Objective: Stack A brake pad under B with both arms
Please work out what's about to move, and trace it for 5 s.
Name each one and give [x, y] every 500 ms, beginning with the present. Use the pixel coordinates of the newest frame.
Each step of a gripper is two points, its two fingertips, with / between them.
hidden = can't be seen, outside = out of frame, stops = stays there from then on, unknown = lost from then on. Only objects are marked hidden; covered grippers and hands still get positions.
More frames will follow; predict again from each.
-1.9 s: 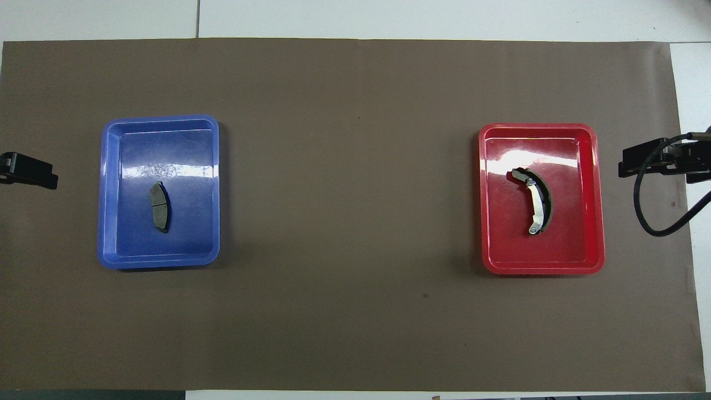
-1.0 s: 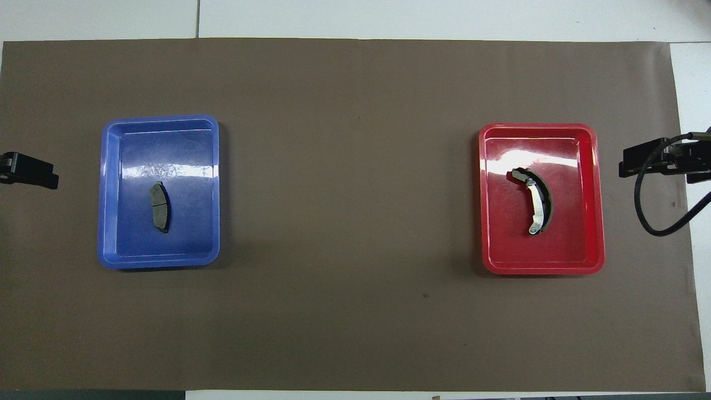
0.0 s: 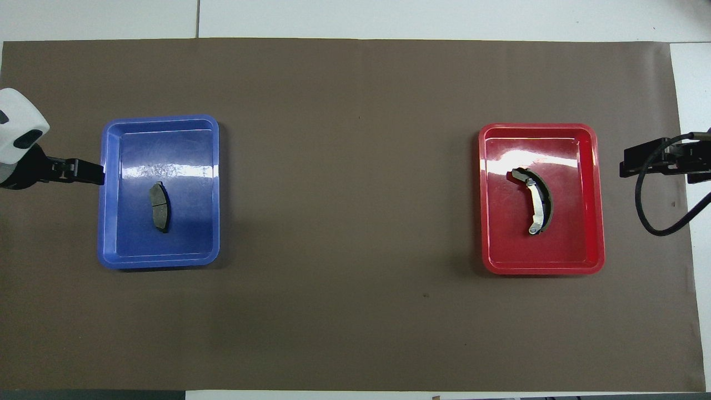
small dark brake pad: [160, 208] [160, 208] [160, 208] [159, 204] [183, 195] [211, 189] hidden hidden [327, 211] stops
robot's left gripper: [100, 178]/[48, 176] [170, 201]/[130, 205] [172, 205]/[144, 209] [168, 207]/[152, 209] [171, 186]/[154, 188] [273, 195]/[256, 196] [331, 212]/[316, 211] [341, 208]/[304, 207] [247, 194]/[202, 192] [127, 191]/[76, 190] [67, 190]/[8, 190]
robot's right gripper: [690, 175]/[626, 169] [690, 175]/[626, 169] [690, 175]/[626, 169] [690, 175]/[626, 169] [690, 175]/[626, 169] [690, 175]/[626, 169] [694, 175]/[630, 169] [682, 164]/[621, 160] [605, 164]/[559, 167] [574, 183]/[534, 189] [558, 190]/[524, 197]

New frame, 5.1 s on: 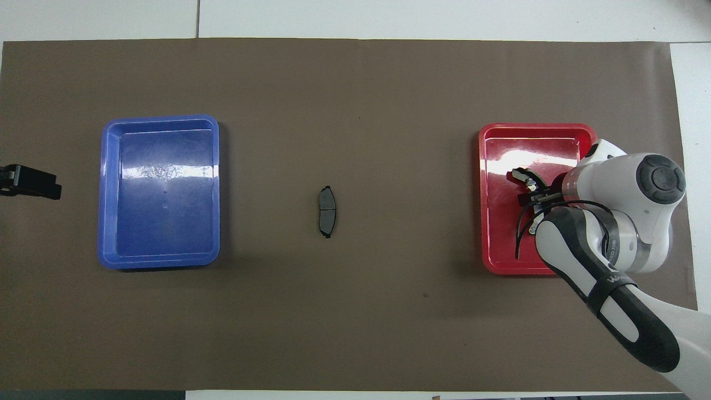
curved brake shoe: [535, 200] [536, 196] [484, 175] [401, 182] hidden hidden hidden [331, 211] stops
robot's left gripper: [53, 191]/outside [19, 197]/outside [24, 191]/outside [27, 191]/outside [32, 194]/outside stops
robot's right gripper: [555, 191]/[524, 198] [547, 191]/[531, 195] [495, 172]/[476, 174] [404, 185]/[386, 184] [358, 202]/[340, 204] [353, 206]/[335, 208] [349, 207]/[332, 209] [349, 206]/[328, 208] [360, 199]/[321, 202] [474, 143]/[428, 135] [599, 142]/[546, 130]

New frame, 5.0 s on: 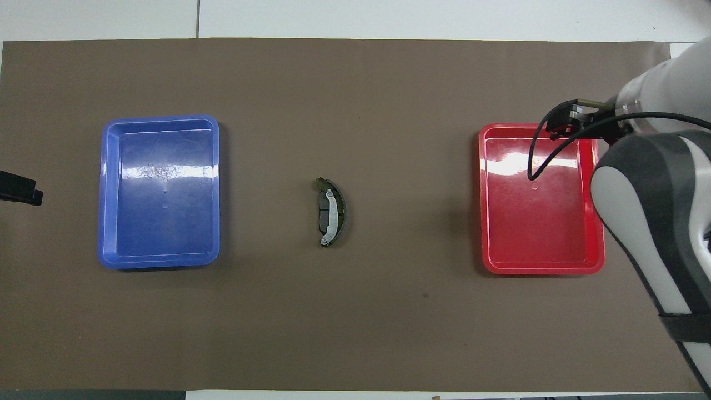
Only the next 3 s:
robot's right gripper: [610, 145]/[556, 134] [678, 179]/[616, 169] [688, 181]/[624, 170] stops

